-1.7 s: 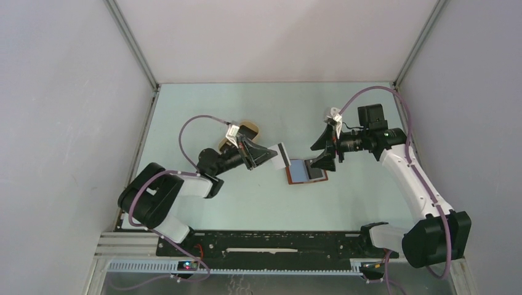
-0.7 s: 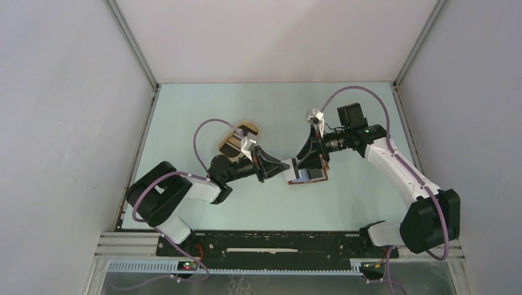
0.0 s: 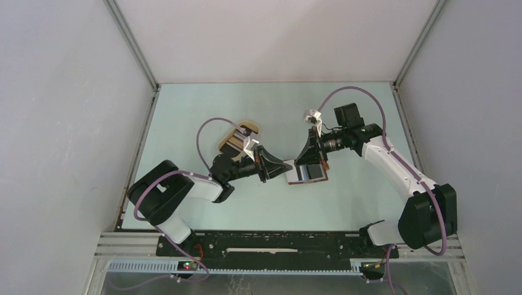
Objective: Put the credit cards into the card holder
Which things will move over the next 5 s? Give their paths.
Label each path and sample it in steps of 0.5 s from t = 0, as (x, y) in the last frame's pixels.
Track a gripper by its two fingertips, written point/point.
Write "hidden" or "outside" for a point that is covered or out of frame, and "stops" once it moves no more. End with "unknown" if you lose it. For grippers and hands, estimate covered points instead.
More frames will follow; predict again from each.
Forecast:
white credit card with black stripe: (294, 170) (299, 169) (306, 166) (312, 165) (311, 165) (312, 163) (312, 164) (312, 166) (311, 168) stops
robot's left gripper: (292, 166)/(292, 166) (280, 156)/(285, 167) (259, 147)/(272, 162) (284, 163)/(288, 166) (292, 167)/(294, 168) (288, 170)/(292, 170) stops
robot's right gripper: (294, 164)/(294, 164) (295, 166)/(295, 166) (309, 157)/(309, 157) (314, 157)/(314, 157) (313, 158)/(313, 158) (315, 155)/(315, 155) (315, 157)/(315, 157) (314, 158)/(314, 158) (314, 161)/(314, 161) (313, 162)/(313, 162) (311, 164)/(311, 164)

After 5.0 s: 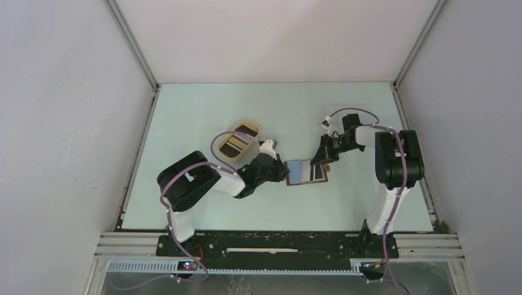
robot's left gripper: (288, 171)/(288, 171) (288, 170)/(289, 170) (288, 171)/(289, 171) (288, 171)/(289, 171) (288, 170)/(290, 170) (285, 168)/(292, 169) (274, 164)/(282, 166) (263, 153)/(281, 160) (288, 172)/(295, 175) (311, 172)/(315, 173) (316, 174)/(320, 174)

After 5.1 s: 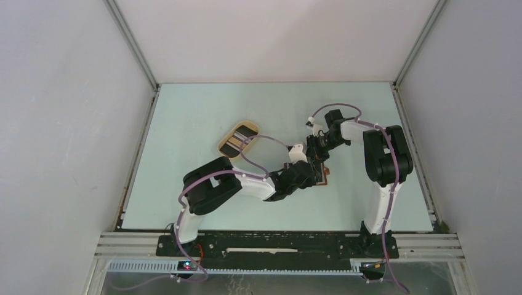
robot's left gripper: (315, 175)/(319, 174) (310, 173)/(314, 173) (304, 173)/(308, 172) (303, 169)/(308, 169) (287, 163)/(291, 165) (285, 167)/(286, 167) (282, 172)/(284, 172) (282, 172)/(284, 172) (280, 161)/(285, 163) (274, 154)/(289, 162) (284, 167)/(291, 168)
robot's right gripper: (303, 167)/(304, 167) (302, 167)/(304, 167) (300, 166)/(305, 167) (302, 163)/(307, 163) (308, 159)/(308, 159) (307, 167)/(307, 167) (305, 169)/(305, 169) (305, 166)/(305, 166) (313, 155)/(315, 151) (308, 170)/(309, 166) (305, 169)/(305, 169)

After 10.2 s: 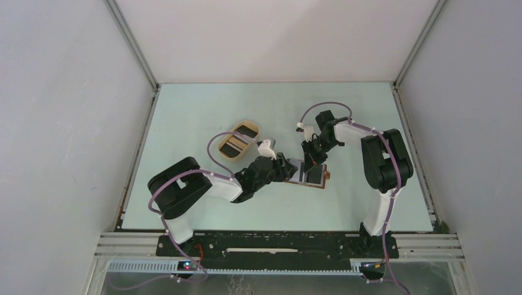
white credit card with black stripe: (296, 170) (296, 170) (296, 170) (296, 170) (296, 170) (297, 170) (304, 170) (314, 173) stops
robot's left gripper: (288, 168)/(296, 167) (289, 170)/(296, 170) (289, 170)/(297, 169) (289, 170)/(297, 170) (294, 171)/(299, 171) (297, 171)/(297, 171) (301, 174)/(306, 175) (312, 177)/(321, 178) (302, 166)/(311, 170) (244, 118)/(265, 121) (227, 116)/(246, 112)
robot's right gripper: (305, 171)/(305, 171) (305, 171)/(305, 171) (305, 171)/(305, 171) (305, 171)/(305, 171) (305, 172)/(305, 172) (307, 165)/(307, 164) (316, 157)/(316, 157) (318, 155)/(318, 154) (324, 150)/(325, 150) (314, 152)/(318, 138) (305, 155)/(309, 144)

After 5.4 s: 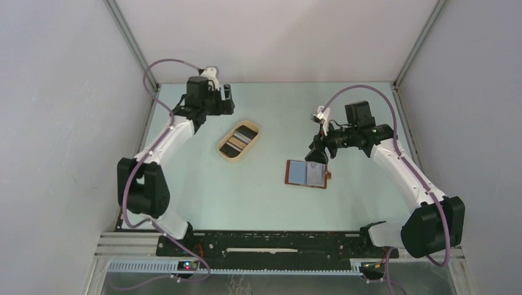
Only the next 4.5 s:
oval wooden tray of cards: (239, 140) (239, 140) (239, 140) (239, 140) (241, 140) (248, 142) (259, 151) stops
robot's left gripper: (215, 106)/(233, 106) (223, 126)/(232, 128) (225, 130)/(231, 132) (227, 134)/(230, 134) (231, 135)/(231, 135) (240, 136)/(240, 136) (252, 143)/(252, 143) (248, 135)/(252, 139) (236, 127)/(247, 133) (223, 122)/(243, 130)
robot's right gripper: (305, 159)/(309, 148) (306, 161)/(311, 152) (307, 161)/(311, 151) (307, 162)/(311, 153) (307, 162)/(311, 153) (307, 162)/(311, 153) (307, 162)/(311, 153) (307, 162)/(311, 153) (294, 149)/(299, 138) (262, 132)/(267, 122)

